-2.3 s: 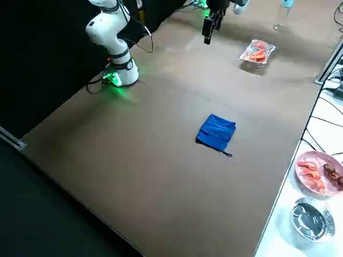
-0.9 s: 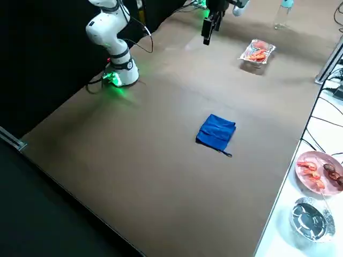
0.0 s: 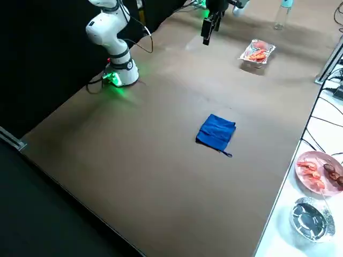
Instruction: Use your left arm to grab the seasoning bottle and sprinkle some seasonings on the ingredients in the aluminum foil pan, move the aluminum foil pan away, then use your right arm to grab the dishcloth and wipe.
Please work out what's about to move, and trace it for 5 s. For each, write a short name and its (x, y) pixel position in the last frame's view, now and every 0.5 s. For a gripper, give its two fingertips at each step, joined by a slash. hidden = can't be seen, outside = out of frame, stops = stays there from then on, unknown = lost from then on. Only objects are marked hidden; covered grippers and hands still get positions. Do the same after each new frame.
clear seasoning bottle with blue cap: (284, 14) (284, 14) (284, 14) (284, 14) (284, 14) (284, 14) (284, 14) (285, 13) (285, 6) (283, 4) (280, 9)
left gripper: (206, 44)/(215, 31) (206, 44)/(215, 31) (205, 44)/(215, 31) (205, 44)/(215, 31) (205, 44)/(215, 31) (205, 44)/(215, 31) (205, 44)/(215, 31) (205, 45)/(216, 31) (208, 50)/(218, 36) (211, 68)/(221, 55) (216, 101)/(225, 87)

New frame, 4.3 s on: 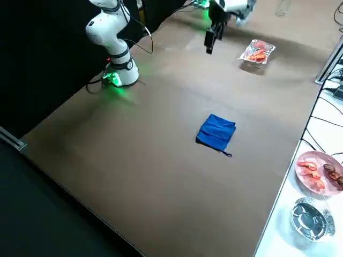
clear seasoning bottle with blue cap: (285, 2) (281, 7) (278, 11) (279, 14) (279, 16) (280, 17) (278, 18) (275, 19) (276, 14) (278, 6) (282, 2)
left gripper: (209, 53)/(219, 39) (214, 85)/(223, 72) (217, 114)/(226, 102) (216, 121)/(224, 109) (214, 128)/(222, 116) (213, 132)/(221, 120) (213, 133)/(221, 121) stops

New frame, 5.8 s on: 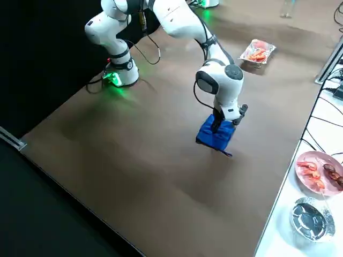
clear seasoning bottle with blue cap: (289, 3) (288, 6) (286, 9) (285, 12) stops
blue dishcloth: (216, 133) (216, 133) (216, 132) (217, 132) (217, 132) (217, 131) (221, 117) (226, 100) (227, 95) (228, 93) (230, 89)
left gripper: (213, 132)/(219, 124) (214, 131)/(218, 125) (214, 130)/(218, 126) (215, 129)/(217, 126) (215, 126)/(218, 124) (216, 124)/(218, 122) (220, 110)/(222, 108) (226, 93)/(228, 91) (227, 89)/(229, 86) (228, 87)/(230, 85) (230, 82)/(232, 81)
right gripper: outside outside outside (293, 7)/(284, 0) outside outside outside (272, 21)/(275, 17) (268, 33)/(271, 29) (264, 45)/(266, 41) (262, 46)/(264, 43)

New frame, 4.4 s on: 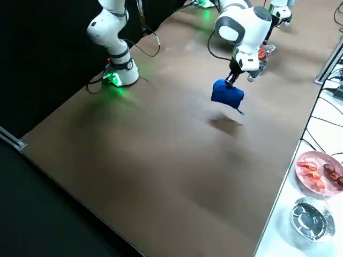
aluminum foil pan with shrimp: (257, 53) (257, 53) (257, 53) (246, 48) (234, 43) (222, 38) (216, 39) (211, 41) stops
blue dishcloth: (227, 94) (230, 90) (232, 85) (234, 81) (237, 76) (240, 72) (243, 69) (246, 68) (248, 62) (251, 57) (252, 62)
left gripper: (227, 88)/(229, 86) (230, 83)/(232, 81) (232, 79)/(234, 77) (235, 74)/(237, 72) (238, 69)/(240, 68) (241, 65)/(243, 63) (243, 63)/(246, 62) (246, 63)/(248, 61) (248, 58)/(250, 56) (250, 53)/(252, 52) (251, 58)/(253, 57)
right gripper: (264, 44)/(266, 41) (263, 45)/(265, 42) (261, 46)/(263, 44) (252, 41)/(254, 39) (242, 35)/(243, 33) (231, 28)/(233, 27) (224, 30)/(226, 28) (217, 32)/(219, 30) (244, 20)/(247, 18) (272, 8)/(274, 5) outside

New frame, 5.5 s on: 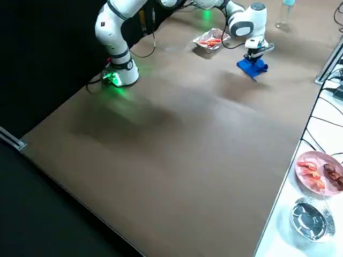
blue dishcloth: (252, 67) (252, 61) (251, 55) (252, 62) (252, 69) (252, 65) (252, 59) (251, 53) (244, 79) (236, 107) (226, 132)
left gripper: (252, 64)/(254, 62) (251, 58)/(253, 56) (250, 51)/(252, 50) (251, 58)/(253, 57) (252, 65)/(254, 64) (252, 60)/(254, 59) (252, 53)/(254, 51) (252, 46)/(254, 44) (244, 72)/(246, 70) (235, 100)/(238, 98) (224, 125)/(227, 124)

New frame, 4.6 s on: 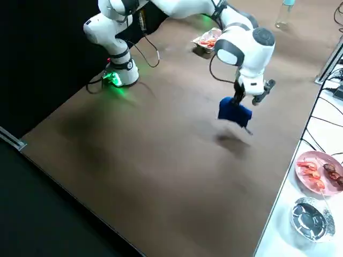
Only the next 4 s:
blue dishcloth: (234, 112) (224, 137) stops
left gripper: (234, 105)/(236, 104) (222, 130)/(224, 128) (223, 132)/(225, 130) (226, 125)/(229, 121) (228, 117)/(233, 109) (230, 108)/(237, 96) (227, 73)/(236, 60) (221, 45)/(230, 31) (215, 40)/(224, 26)

